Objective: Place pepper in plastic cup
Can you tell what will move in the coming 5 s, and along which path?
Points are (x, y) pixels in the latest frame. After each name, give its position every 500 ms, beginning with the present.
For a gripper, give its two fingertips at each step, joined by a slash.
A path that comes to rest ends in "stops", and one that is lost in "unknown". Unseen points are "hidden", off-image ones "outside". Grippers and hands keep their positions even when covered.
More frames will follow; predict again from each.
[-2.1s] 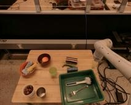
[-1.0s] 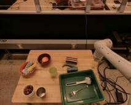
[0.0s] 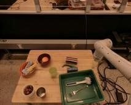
robot's right gripper: (93, 67)/(96, 57) (93, 67)/(96, 57) (91, 68)/(91, 57) (81, 70)/(79, 58) (70, 69)/(66, 61) (68, 65)/(64, 58) (65, 65)/(63, 58) (65, 62)/(63, 55) (67, 63)/(65, 56) (67, 64)/(65, 57) (67, 66)/(64, 59)

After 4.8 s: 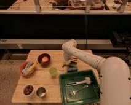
dark striped block: (72, 60) (72, 60) (72, 60) (72, 60) (72, 60) (74, 61) (74, 61) (75, 61) (76, 61) stops
robot's right gripper: (67, 65)/(65, 59) (67, 67)/(63, 60) (66, 69)/(63, 62) (66, 67)/(62, 61) (67, 66)/(64, 60) (68, 65)/(65, 59) (69, 65)/(66, 59) (70, 66)/(67, 60) (70, 67)/(67, 61) (71, 67)/(68, 61) (70, 66)/(68, 60)

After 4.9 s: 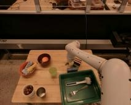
green chili pepper: (72, 65) (72, 65) (73, 64) (75, 63) (73, 64) (70, 66) (66, 67) (61, 64) (56, 62) (50, 63) (49, 65)
robot's right gripper: (70, 66)/(67, 60) (70, 66)/(67, 59) (69, 63)/(69, 62) (70, 63)/(70, 63) (68, 64)/(67, 63) (61, 68)/(61, 67) (61, 69)/(60, 68) (60, 67)/(59, 66) (53, 62)/(52, 61) (44, 62)/(44, 61) (44, 65)/(43, 64)

